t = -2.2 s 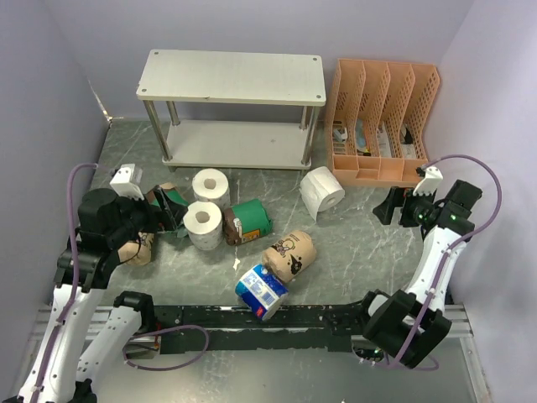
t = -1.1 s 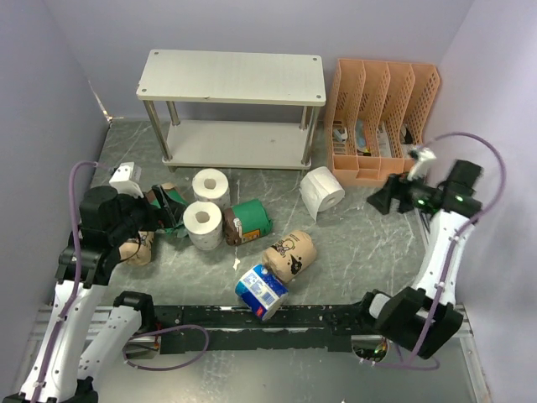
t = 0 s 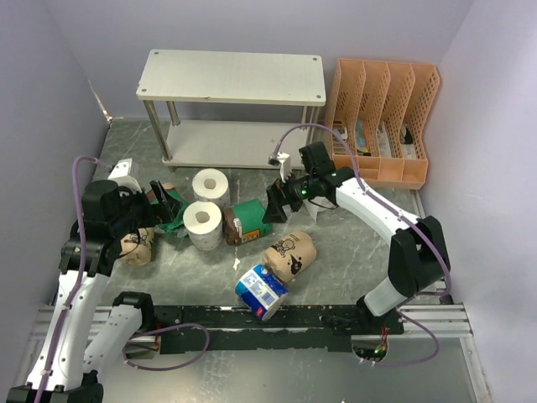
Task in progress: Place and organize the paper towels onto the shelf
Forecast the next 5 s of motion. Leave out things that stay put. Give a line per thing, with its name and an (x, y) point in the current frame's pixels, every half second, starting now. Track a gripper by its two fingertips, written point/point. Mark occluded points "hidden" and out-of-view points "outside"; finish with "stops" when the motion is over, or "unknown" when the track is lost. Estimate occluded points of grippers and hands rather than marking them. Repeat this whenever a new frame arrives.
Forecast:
green and brown wrapped roll: (248, 222) (248, 222) (247, 221) (273, 189) (315, 152) (336, 107) (324, 76) (306, 58) (295, 59) (287, 62) (284, 64)
robot's right gripper: (263, 220)/(276, 205) (256, 222)/(269, 209) (257, 224)/(261, 220) (268, 208)/(269, 206) (330, 171)/(330, 168) (359, 115)/(358, 111) (338, 93)/(336, 90) (325, 67)/(323, 64) (309, 75)/(307, 71) (307, 66)/(299, 50) (258, 111)/(252, 73)

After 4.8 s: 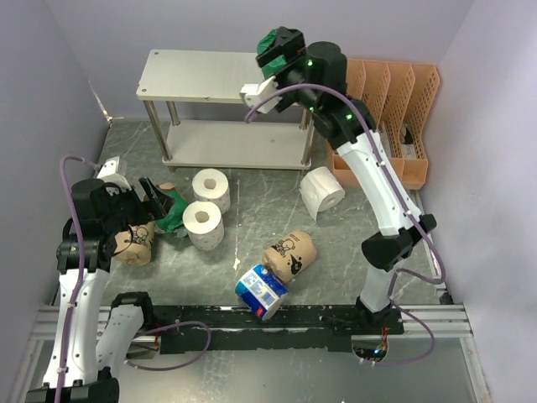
tan paper wrapped roll: (289, 255) (289, 255) (289, 255) (289, 255) (289, 255) (289, 255) (289, 255) (287, 259) (296, 212) (348, 155) (367, 64)
robot's right gripper: (286, 65)/(276, 30) (302, 197)/(312, 155) (303, 247)/(304, 223) (306, 262)/(303, 244) (310, 247)/(309, 224) (309, 253)/(310, 232) (307, 257)/(306, 241) (304, 252)/(303, 251) (312, 218)/(312, 216) (355, 161)/(355, 160) (383, 75)/(384, 73)

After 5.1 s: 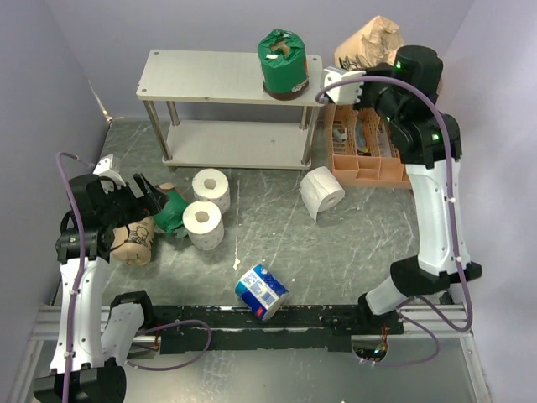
green and brown wrapped roll: (284, 64) (272, 63) (253, 63) (233, 64) stops
tan paper wrapped roll: (369, 49) (326, 56) (305, 59) (289, 62) stops
plain white paper roll: (322, 191) (322, 191) (322, 191) (322, 191) (322, 191) (322, 191) (322, 191) (322, 190) (319, 187) (292, 191) (273, 168)
robot's right gripper: (379, 66)/(380, 64) (337, 70)/(337, 69) (295, 75)/(295, 73) (304, 67)/(302, 48) (299, 59)/(316, 20) (350, 210)/(352, 183) (342, 211)/(341, 187) (334, 202)/(334, 181) (332, 188)/(332, 186) (309, 195)/(310, 192) (286, 172)/(288, 173)

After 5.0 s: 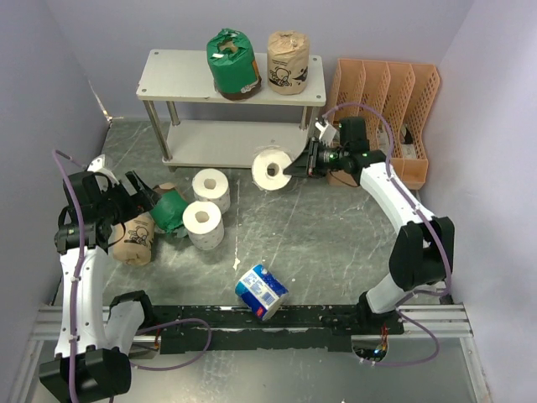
plain white paper roll: (273, 168) (271, 143) (273, 129) (278, 135) stops
patterned white paper roll: (211, 191) (211, 191) (211, 191) (211, 191) (211, 191) (211, 191) (211, 191) (211, 191) (211, 191) (223, 182) (246, 152)
robot's right gripper: (286, 173)/(288, 173) (279, 133)/(281, 135) (282, 145)/(283, 148) (290, 136)/(292, 152) (286, 125)/(298, 142) (242, 169)/(257, 181) (220, 187)/(237, 194) (216, 189)/(229, 195) (220, 192)/(221, 192) (241, 174)/(243, 175) (260, 151)/(261, 152)

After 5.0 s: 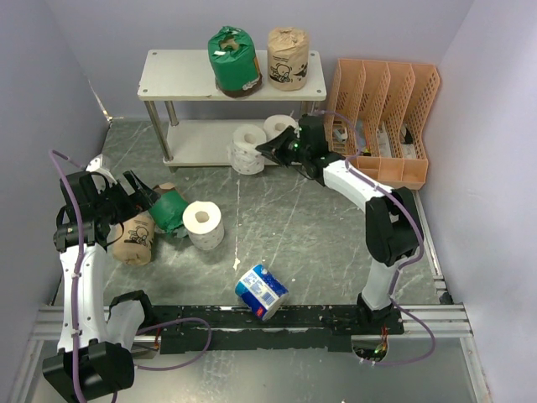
tan paper wrapped roll: (288, 59) (289, 54) (289, 53) (289, 53) (289, 53) (289, 53) (289, 53) (288, 52) stops
patterned white paper roll: (248, 149) (247, 137) (243, 139) (243, 139) (243, 139) (243, 139) (243, 139) (243, 138) (243, 136) (244, 136) (249, 136)
patterned white paper roll: (204, 225) (204, 225) (204, 225) (204, 225) (204, 225) (204, 225) (204, 215) (208, 170) (198, 136) (206, 143) (214, 134)
robot's right gripper: (260, 149)/(261, 151) (258, 136)/(259, 138) (242, 130)/(257, 146) (240, 158)/(258, 165) (215, 206)/(232, 206) (208, 213)/(225, 213) (213, 213)/(215, 213) (227, 150)/(229, 151) (209, 134)/(211, 135) (217, 139)/(219, 141) (223, 128)/(225, 130)

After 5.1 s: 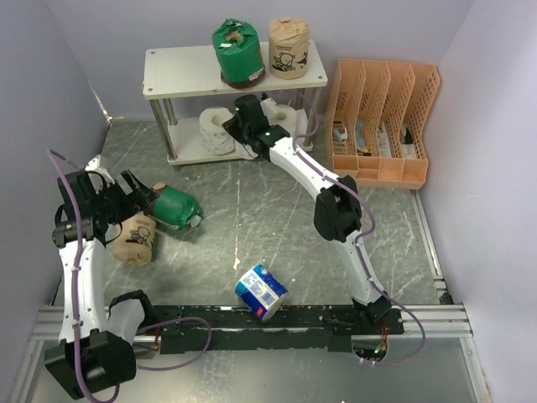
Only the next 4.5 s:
blue wrapped roll: (262, 291) (262, 291) (262, 291) (262, 291) (262, 291) (262, 291) (262, 292) (253, 271) (228, 214) (209, 174)
robot's left gripper: (135, 207)/(157, 194) (135, 207)/(157, 194) (136, 207)/(158, 194) (136, 207)/(157, 194) (135, 206)/(157, 194) (142, 205)/(164, 195) (144, 205)/(167, 196) (145, 205)/(168, 197) (144, 205)/(167, 197) (135, 205)/(159, 196)
robot's right gripper: (227, 125)/(231, 129) (218, 124)/(237, 138) (236, 170)/(261, 173) (258, 216)/(256, 197) (255, 270)/(243, 254) (248, 281)/(239, 268) (250, 283)/(247, 278) (247, 266)/(246, 264) (220, 206)/(220, 203) (202, 169)/(203, 166)

